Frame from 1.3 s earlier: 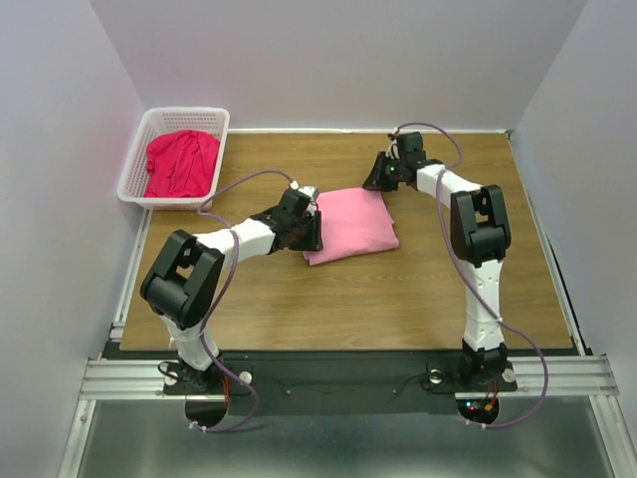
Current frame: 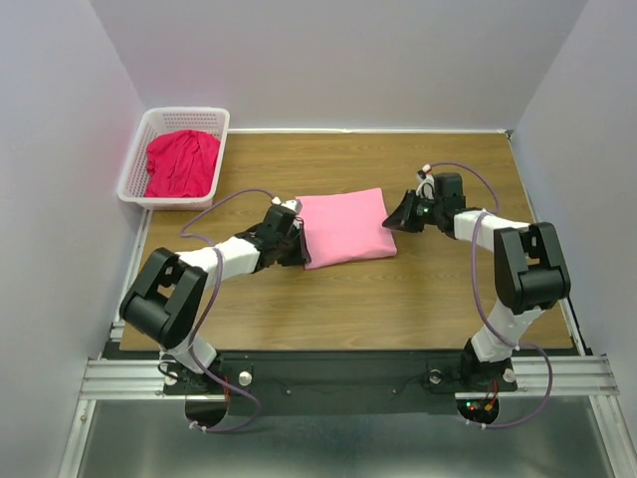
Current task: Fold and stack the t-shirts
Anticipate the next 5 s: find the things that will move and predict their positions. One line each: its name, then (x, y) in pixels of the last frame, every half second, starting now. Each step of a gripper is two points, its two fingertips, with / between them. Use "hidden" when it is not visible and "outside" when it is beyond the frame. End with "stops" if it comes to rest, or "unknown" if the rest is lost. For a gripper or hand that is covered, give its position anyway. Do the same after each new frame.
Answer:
folded pink t-shirt: (346, 228) (349, 229) (359, 231) (371, 231) (371, 231) (367, 230) (366, 230) (366, 230) (367, 230) (406, 213) (460, 190)
robot's left gripper: (306, 259)/(310, 259) (326, 243)/(326, 243) (316, 257)/(316, 257) (321, 206)/(321, 206) (333, 205)/(333, 205) (326, 203)/(326, 203) (284, 177)/(305, 176) (236, 229)/(266, 226) (232, 225)/(263, 222) (229, 221)/(260, 219) (236, 231)/(267, 231)
robot's right gripper: (381, 224)/(381, 224) (346, 236)/(346, 236) (375, 247)/(375, 247) (382, 183)/(382, 183) (384, 192)/(384, 192) (392, 198)/(392, 198) (410, 175)/(423, 183) (405, 223)/(422, 228) (396, 228)/(406, 229) (436, 211)/(436, 211) (502, 190)/(502, 190)

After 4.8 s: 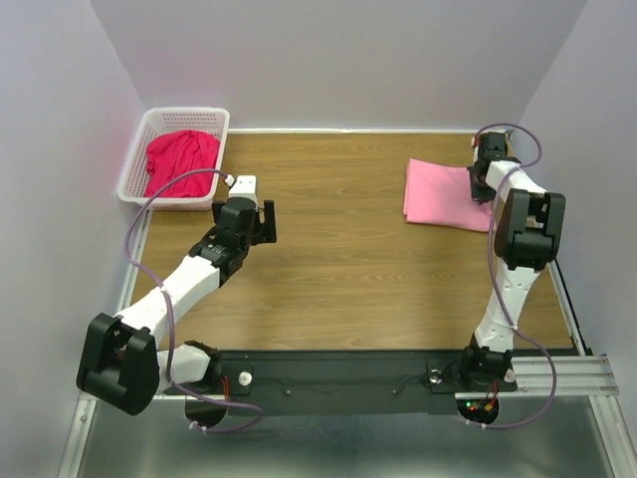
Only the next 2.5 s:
folded pink t-shirt: (449, 195) (473, 183) (491, 179) stops
robot's left gripper: (236, 224)/(268, 224) (238, 229)/(270, 229) (243, 222)/(274, 223) (248, 218)/(279, 220) (210, 189)/(247, 182) (150, 211)/(188, 197)
robot's right gripper: (485, 201)/(485, 201) (510, 181)/(510, 181) (530, 183)/(530, 183) (522, 178)/(542, 175) (562, 113)/(606, 129) (554, 182)/(603, 202)

